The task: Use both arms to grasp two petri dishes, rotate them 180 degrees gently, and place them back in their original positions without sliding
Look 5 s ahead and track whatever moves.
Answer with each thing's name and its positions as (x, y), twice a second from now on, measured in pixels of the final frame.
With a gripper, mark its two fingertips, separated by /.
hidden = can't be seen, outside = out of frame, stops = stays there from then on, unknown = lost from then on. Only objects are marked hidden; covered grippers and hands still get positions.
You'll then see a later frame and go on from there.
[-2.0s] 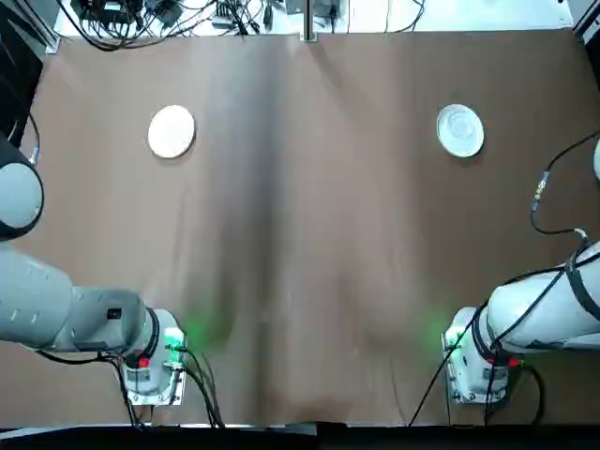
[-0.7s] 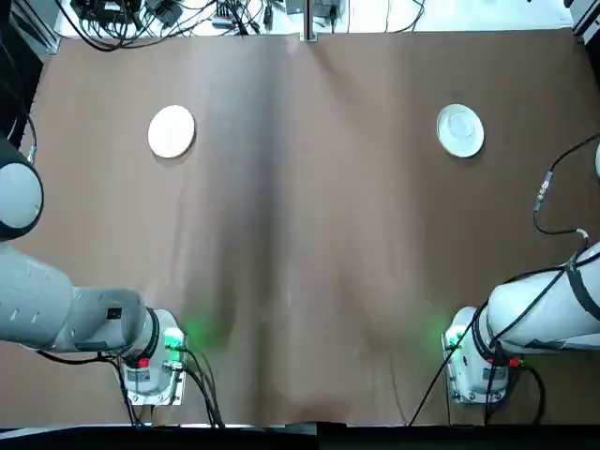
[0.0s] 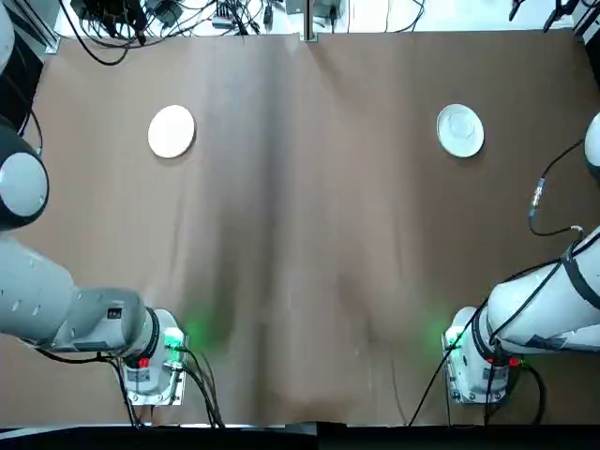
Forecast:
left gripper: (143, 43)/(115, 37) (153, 62)/(129, 46) (162, 85)/(152, 74) (172, 101)/(166, 95) (173, 102)/(163, 98) (173, 109)/(161, 104) (176, 117)/(163, 112) (176, 122)/(164, 117) (176, 125)/(163, 120) (176, 125)/(165, 120) (172, 117)/(163, 113)
right gripper: (510, 21)/(545, 32) (491, 41)/(517, 61) (482, 60)/(497, 84) (473, 83)/(482, 106) (469, 93)/(476, 116) (464, 102)/(470, 124) (461, 107)/(467, 128) (459, 107)/(465, 130) (458, 107)/(463, 130) (458, 105)/(462, 127) (457, 106)/(460, 125)

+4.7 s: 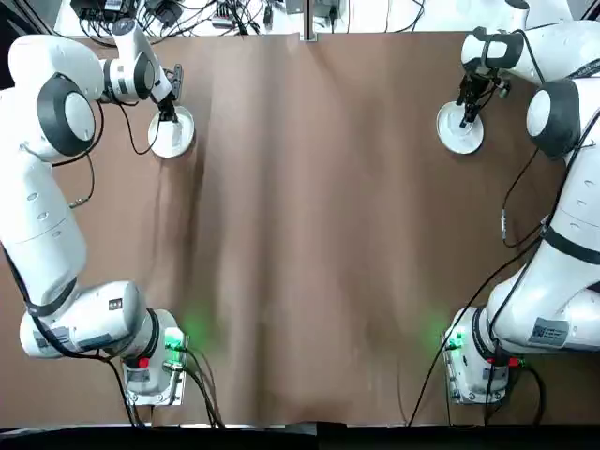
clear petri dish: (171, 127) (168, 116) (166, 105) (169, 96) (171, 92) (173, 100) (174, 107) (174, 115) (173, 123) stops
clear petri dish: (459, 125) (460, 126) (461, 128) (462, 129) (463, 127) (470, 118) (477, 109) (483, 101) (486, 94) (486, 90) (478, 89)
left gripper: (176, 123)/(166, 119) (168, 112)/(161, 108) (161, 102)/(157, 97) (159, 98)/(158, 93) (160, 100)/(160, 93) (165, 110)/(163, 104) (171, 121)/(167, 115) (173, 130)/(167, 125) (171, 139)/(163, 135) (170, 146)/(164, 137) (168, 149)/(169, 129)
right gripper: (457, 104)/(461, 127) (456, 108)/(459, 125) (455, 112)/(457, 122) (457, 114)/(457, 120) (458, 114)/(458, 118) (462, 107)/(461, 112) (466, 100)/(464, 105) (470, 95)/(469, 100) (473, 92)/(475, 97) stops

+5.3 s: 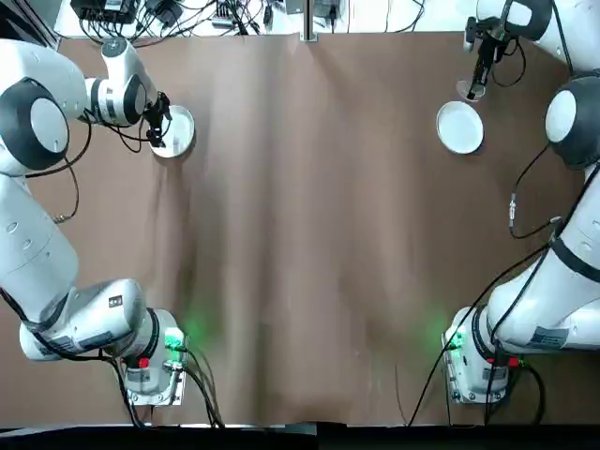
clear petri dish: (470, 88) (468, 102) (465, 112) (462, 120) (460, 125) stops
left gripper: (163, 147)/(171, 120) (150, 135)/(171, 117) (145, 101)/(170, 90) (141, 63)/(168, 58) (126, 34)/(154, 35) outside outside outside outside outside outside
right gripper: (472, 94)/(470, 99) (472, 109)/(470, 115) (471, 118)/(469, 124) (468, 124)/(467, 131) (465, 127)/(466, 137) (466, 107)/(472, 124) (469, 77)/(480, 93) (471, 50)/(488, 55) (472, 23)/(495, 18) outside outside

